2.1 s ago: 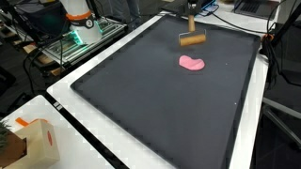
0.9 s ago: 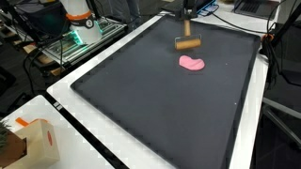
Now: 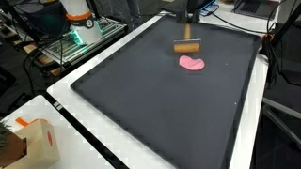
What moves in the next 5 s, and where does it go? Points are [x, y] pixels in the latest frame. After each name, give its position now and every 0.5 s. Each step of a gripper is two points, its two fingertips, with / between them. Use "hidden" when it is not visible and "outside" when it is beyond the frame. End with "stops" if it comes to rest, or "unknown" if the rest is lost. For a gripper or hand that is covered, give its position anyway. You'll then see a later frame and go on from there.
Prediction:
wooden roller: [187, 41] [189, 42] [191, 41] [193, 39] [193, 36] [193, 37] [201, 38] [205, 43] [205, 50] [203, 55] [201, 57]
gripper: [190, 24]/[189, 24] [191, 24]/[191, 23] [194, 23]/[194, 20] [196, 20]/[196, 17] [197, 15]/[197, 12] [197, 17]/[196, 14] [208, 18]/[202, 15] [215, 23]/[205, 21] [216, 30]/[204, 29] [215, 36]/[203, 35] [211, 39]/[200, 38]

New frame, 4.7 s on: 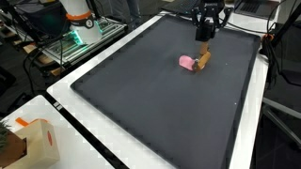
wooden roller: [203, 57] [201, 57] [198, 57] [191, 57] [184, 56] [184, 56] [192, 58] [196, 57] [198, 58] [195, 57] [185, 55]
gripper: [212, 38]/[201, 37] [210, 39]/[199, 38] [208, 40]/[196, 38] [199, 40]/[188, 38] [194, 41]/[184, 38] [194, 41]/[184, 38] [202, 41]/[191, 39] [204, 41]/[193, 39] [209, 40]/[198, 40] [202, 41]/[192, 39] [194, 41]/[184, 38]

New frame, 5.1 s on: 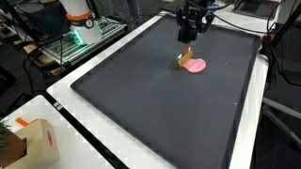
wooden roller: [185, 55] [186, 54] [194, 44] [195, 35] [196, 30] [195, 31] [195, 34] [193, 42] [190, 50] [187, 56] [185, 59]
gripper: [194, 41]/[184, 38] [195, 39]/[185, 36] [205, 26]/[194, 23] [207, 12]/[198, 8] [205, 6]/[199, 2] [205, 7]/[199, 3] [203, 17]/[199, 9] [199, 33]/[198, 21] [193, 46]/[194, 32] [190, 55]/[192, 40] [189, 63]/[191, 48]

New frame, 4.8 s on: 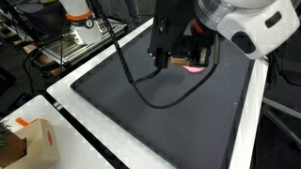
wooden roller: [185, 59] [186, 60] [186, 61] [190, 57] [201, 50] [205, 44] [204, 39] [204, 34] [203, 31] [203, 29] [202, 27]
gripper: [190, 61]/[191, 46] [189, 64]/[191, 49] [190, 63]/[192, 48] [195, 58]/[196, 44] [207, 47]/[206, 33] [223, 32]/[217, 20] [228, 19]/[219, 11] [216, 14]/[208, 8] [214, 12]/[205, 7] [214, 12]/[206, 7] [215, 5]/[206, 3]

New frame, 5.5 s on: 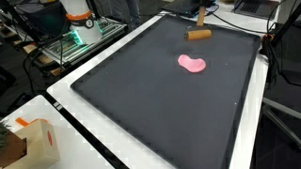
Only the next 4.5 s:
wooden roller: [199, 28] [197, 31] [194, 33] [192, 34] [191, 34] [189, 34] [190, 33] [194, 29] [196, 24] [199, 18]
gripper: [208, 8]/[201, 8] [204, 10]/[198, 12] [199, 12]/[195, 15] [197, 14]/[193, 16] [196, 14]/[193, 16] [194, 16]/[190, 17] [196, 16]/[192, 16] [202, 10]/[198, 9] [208, 0]/outside outside

